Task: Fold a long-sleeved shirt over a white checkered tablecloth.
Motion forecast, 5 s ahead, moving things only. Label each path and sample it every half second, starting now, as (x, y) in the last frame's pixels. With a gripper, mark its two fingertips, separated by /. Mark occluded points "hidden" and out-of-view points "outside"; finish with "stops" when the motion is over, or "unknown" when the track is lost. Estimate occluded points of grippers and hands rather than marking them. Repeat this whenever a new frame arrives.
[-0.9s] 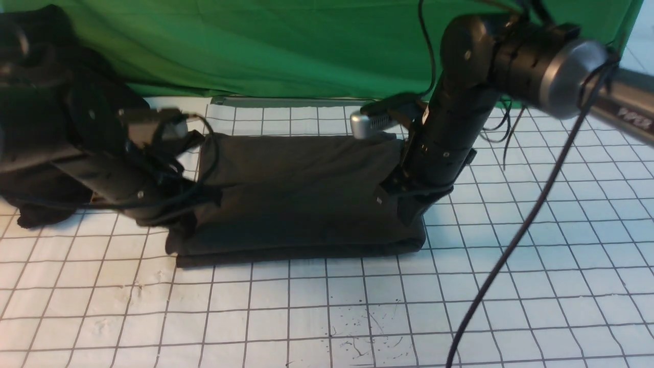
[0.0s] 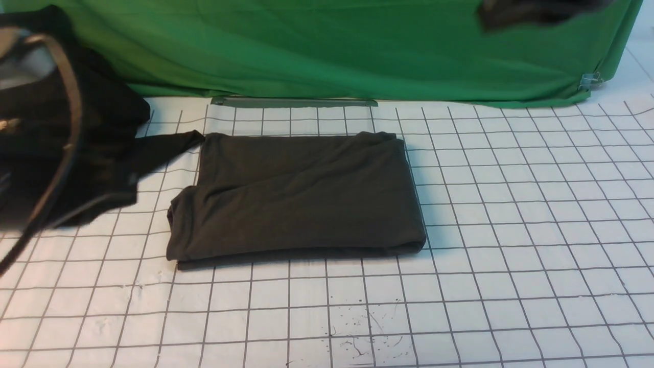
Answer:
robot's left gripper: (134, 182)/(134, 182) (1, 335)/(1, 336) outside outside outside outside outside (12, 338)/(13, 338) stops
robot's right gripper: (480, 27)/(480, 27) outside outside outside outside outside outside outside outside outside outside

